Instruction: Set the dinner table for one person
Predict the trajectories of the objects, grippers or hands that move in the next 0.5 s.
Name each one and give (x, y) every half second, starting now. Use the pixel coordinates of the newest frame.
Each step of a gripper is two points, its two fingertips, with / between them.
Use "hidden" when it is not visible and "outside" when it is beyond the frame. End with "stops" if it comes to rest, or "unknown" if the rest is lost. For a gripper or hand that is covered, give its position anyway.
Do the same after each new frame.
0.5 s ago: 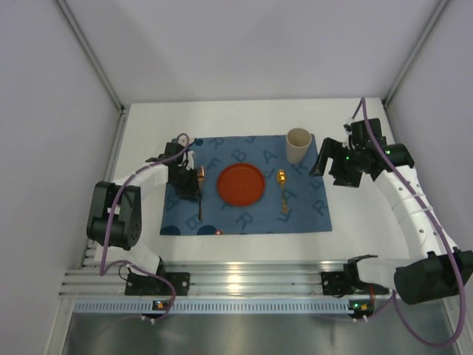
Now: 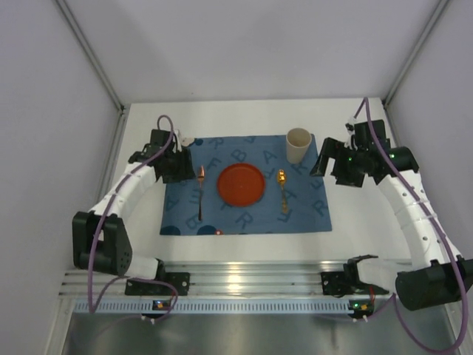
robot's left gripper: (179, 180)/(195, 177) (145, 173)/(171, 163)
robot's right gripper: (311, 174)/(336, 181) (321, 174)/(345, 178)

